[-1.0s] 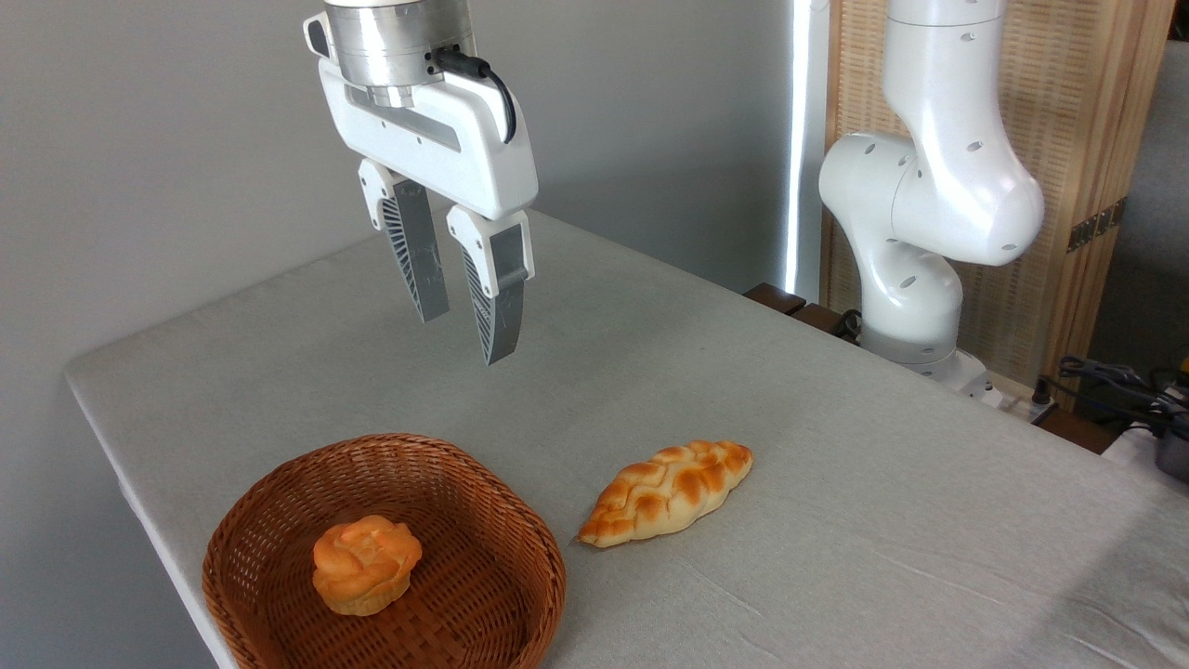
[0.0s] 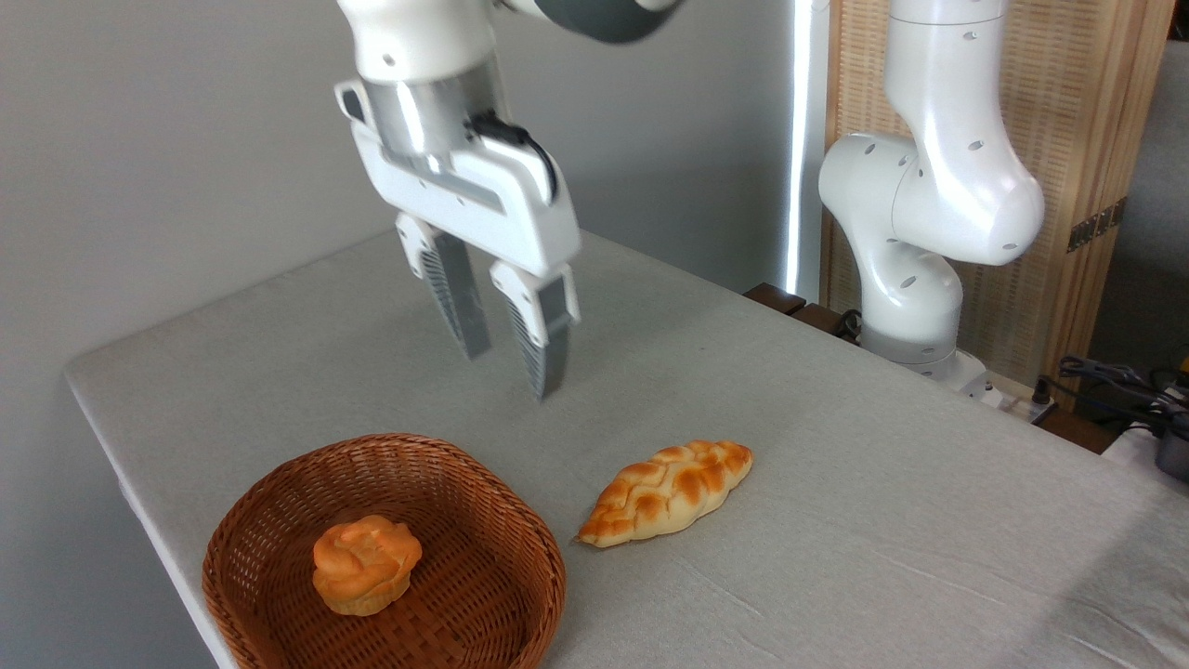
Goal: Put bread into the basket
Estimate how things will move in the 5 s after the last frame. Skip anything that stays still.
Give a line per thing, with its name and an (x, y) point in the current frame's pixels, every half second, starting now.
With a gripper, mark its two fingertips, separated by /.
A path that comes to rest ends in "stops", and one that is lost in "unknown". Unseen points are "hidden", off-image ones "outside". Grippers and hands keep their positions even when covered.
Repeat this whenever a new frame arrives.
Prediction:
long braided bread loaf: (665, 492) (665, 492) (665, 492) (665, 493) (651, 491) (580, 473) (509, 455) (439, 502) (386, 560) (394, 587) (420, 626)
white robot gripper with gray fingers: (479, 355)/(548, 398) (589, 426)/(660, 468) (626, 461)/(689, 504) (647, 463)/(711, 510) (643, 459)/(694, 503) (579, 442)/(625, 483) (514, 425)/(557, 463) (446, 471)/(486, 512) (394, 523)/(439, 575) (388, 528)/(438, 594) (390, 510)/(450, 573)

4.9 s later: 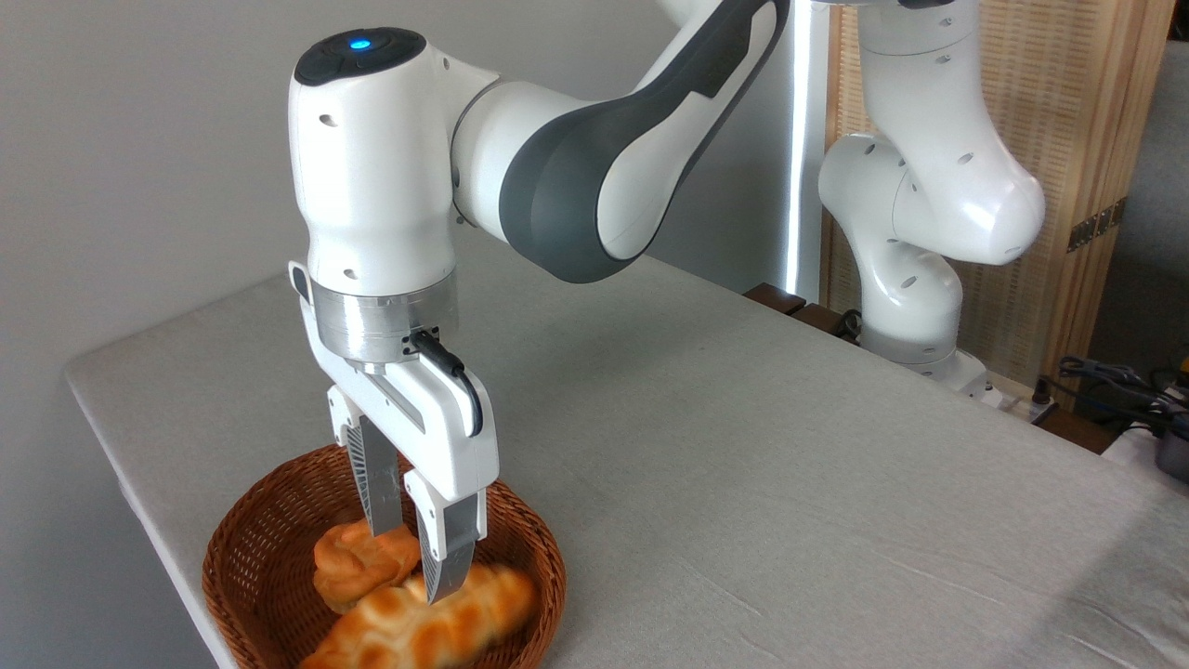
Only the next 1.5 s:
white robot gripper with gray fingers: (386, 531)/(442, 597) (405, 425)/(482, 479) (413, 327)/(488, 372) (426, 323)/(499, 363)

